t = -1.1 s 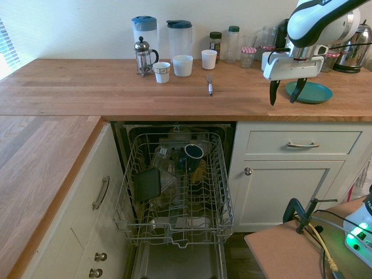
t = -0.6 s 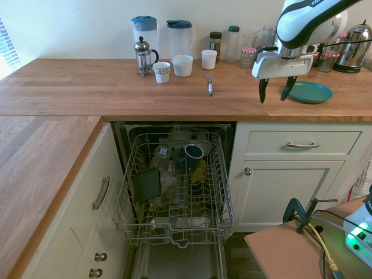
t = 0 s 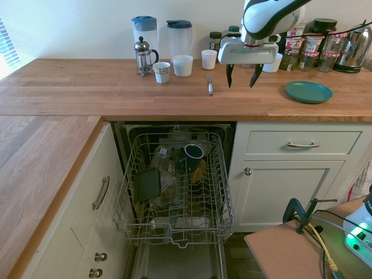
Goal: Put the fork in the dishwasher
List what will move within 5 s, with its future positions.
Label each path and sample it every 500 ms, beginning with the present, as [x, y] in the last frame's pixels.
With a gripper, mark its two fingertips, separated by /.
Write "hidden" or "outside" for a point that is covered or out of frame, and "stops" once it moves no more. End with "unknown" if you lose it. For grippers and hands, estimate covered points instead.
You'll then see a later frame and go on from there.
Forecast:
robot gripper: [230, 88]/[251, 88] [220, 86]/[240, 87] [210, 84]/[229, 86] [202, 83]/[220, 86] [202, 85]/[219, 88] [205, 86]/[218, 88] [209, 86]/[217, 87] [213, 86]/[216, 87] [212, 87]/[216, 87] [211, 88]/[215, 88] [210, 94]/[214, 95]

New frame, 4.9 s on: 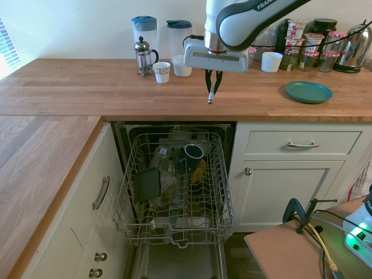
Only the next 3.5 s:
fork with white handle: [212, 92] [208, 103] [201, 133] [201, 168] [203, 187] [201, 196] [196, 203] [191, 208]
robot gripper: [210, 94]/[214, 95] [206, 105]/[210, 105] [198, 135]/[203, 135] [199, 167]/[204, 167] [200, 184]/[206, 184] [199, 190]/[205, 190] [196, 191]/[206, 191] [194, 192]/[206, 191]

